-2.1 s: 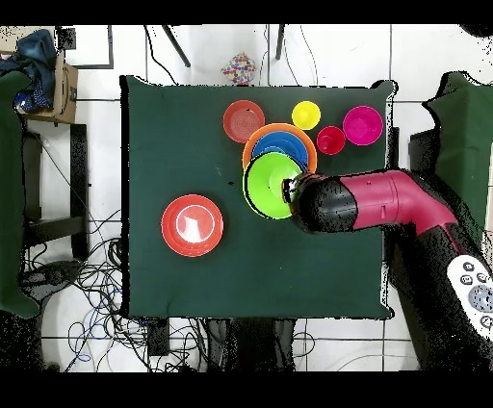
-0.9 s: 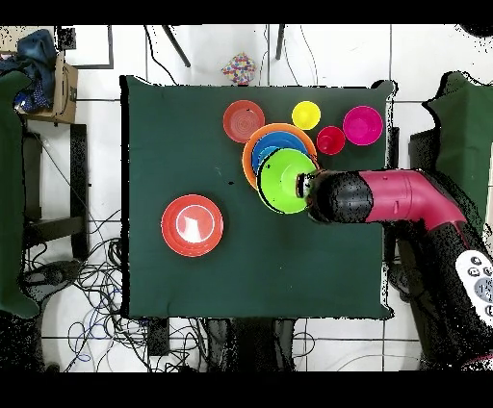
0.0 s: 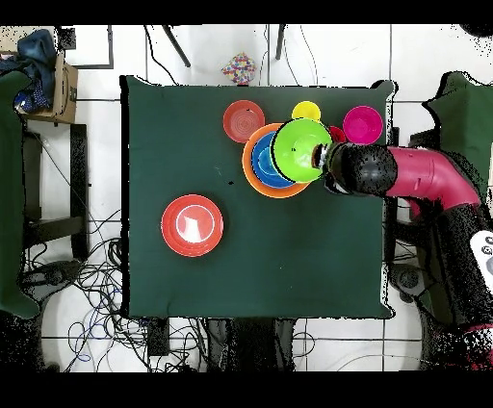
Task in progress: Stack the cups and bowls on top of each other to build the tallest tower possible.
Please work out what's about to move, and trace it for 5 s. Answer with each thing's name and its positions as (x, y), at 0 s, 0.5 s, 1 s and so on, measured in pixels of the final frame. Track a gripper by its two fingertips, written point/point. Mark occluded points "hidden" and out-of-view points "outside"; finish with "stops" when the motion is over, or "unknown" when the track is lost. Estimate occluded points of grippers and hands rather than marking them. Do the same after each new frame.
green bowl: (303, 151) (305, 130) (293, 114) (273, 113) (267, 119) (265, 129) (257, 142) (252, 152) (249, 157) (250, 166) (253, 178)
gripper: (329, 152)/(329, 152) (334, 134)/(334, 134) (321, 118)/(321, 118) (300, 116)/(300, 116) (295, 120)/(295, 120) (291, 132)/(291, 132) (279, 146)/(279, 146) (276, 151)/(276, 151) (273, 157)/(273, 157) (272, 167)/(272, 167) (277, 176)/(277, 176)

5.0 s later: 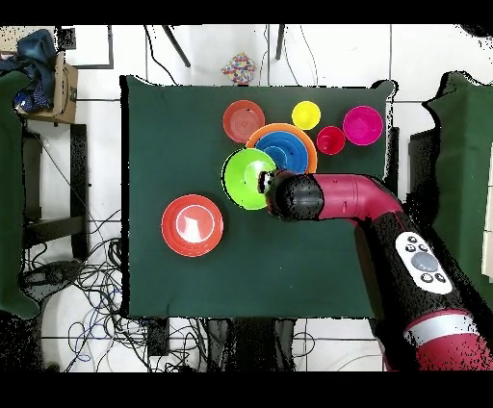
green bowl: (253, 178) (267, 182) (277, 178) (283, 170) (285, 162) (288, 148) (297, 140) (302, 133) (299, 124) (284, 110) (270, 102)
light blue cup: (272, 161) (272, 161) (276, 156) (282, 150) (283, 145) hidden hidden (284, 145) stops
gripper: (280, 178)/(280, 178) (297, 180)/(297, 180) (305, 171)/(305, 171) (310, 162)/(310, 162) (309, 156)/(309, 156) (315, 149)/(315, 149) (325, 142)/(325, 142) (328, 134)/(328, 134) (320, 126)/(320, 126) (304, 112)/(304, 112) (291, 107)/(291, 107)

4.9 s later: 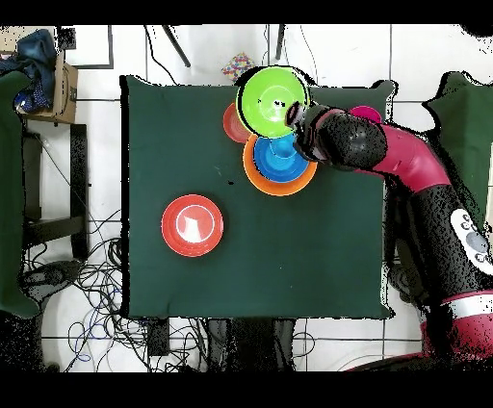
green bowl: (273, 102) (262, 104) (256, 114) (250, 123) (247, 134) (248, 149) (244, 166) (254, 179) (283, 185) (293, 183) (286, 179)
gripper: (298, 108)/(298, 108) (287, 108)/(287, 108) (281, 114)/(281, 114) (276, 120)/(276, 120) (272, 132)/(272, 132) (271, 150)/(271, 150) (264, 169)/(264, 169) (269, 178)/(269, 178) (303, 187)/(303, 187) (314, 183)/(314, 183) (305, 178)/(305, 178)

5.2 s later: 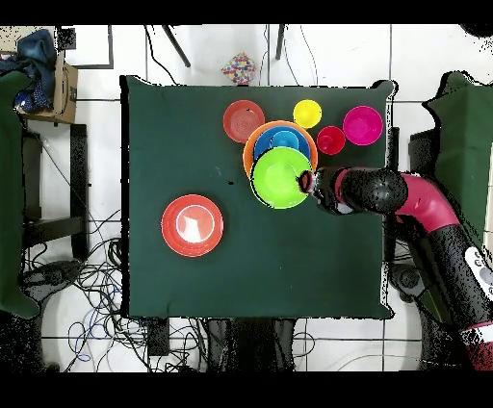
green bowl: (281, 178) (282, 177) (287, 174) (294, 169) (297, 167) (297, 165) (298, 161) (301, 158) (303, 154) (301, 148) (297, 141)
gripper: (300, 177)/(300, 177) (302, 176)/(302, 176) (307, 172)/(307, 172) (316, 167)/(316, 167) (316, 167)/(316, 167) (316, 166)/(316, 166) (317, 163)/(317, 163) (320, 160)/(320, 160) (322, 158)/(322, 158) (320, 150)/(320, 150) (317, 144)/(317, 144)

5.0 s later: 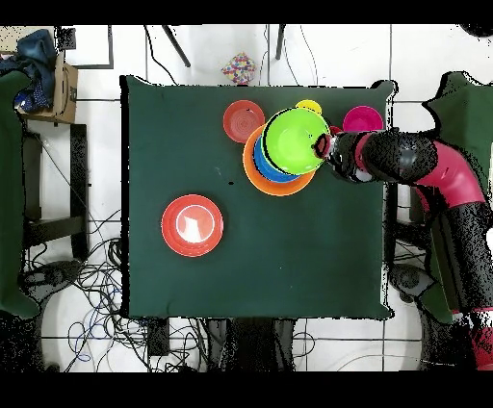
green bowl: (297, 141) (297, 141) (300, 138) (295, 137) (287, 136) (285, 132) (283, 127) stops
gripper: (317, 144)/(317, 144) (317, 144)/(317, 144) (321, 142)/(321, 142) (315, 140)/(315, 140) (305, 139)/(305, 139) (299, 138)/(312, 141) (299, 138)/(312, 141) (304, 135)/(317, 138) (317, 131)/(317, 131) (317, 130)/(317, 130) (311, 129)/(322, 131)

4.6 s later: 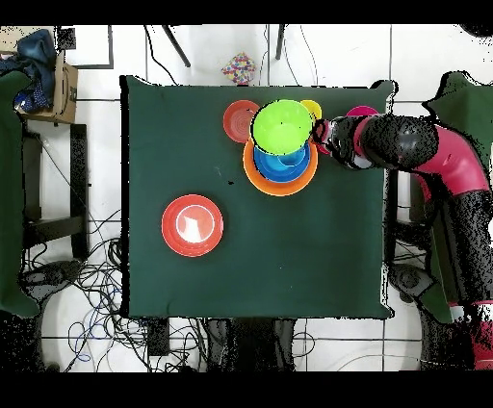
green bowl: (281, 127) (281, 127) (281, 127) (281, 128) (275, 129) (272, 135) (271, 140) (274, 141) (278, 138) stops
gripper: (317, 130)/(317, 130) (310, 129)/(324, 132) (309, 129)/(323, 132) (302, 127)/(316, 130) (291, 130)/(305, 132) (297, 140)/(297, 140) (299, 140)/(299, 140) (300, 139)/(300, 139) (308, 136)/(308, 136) stops

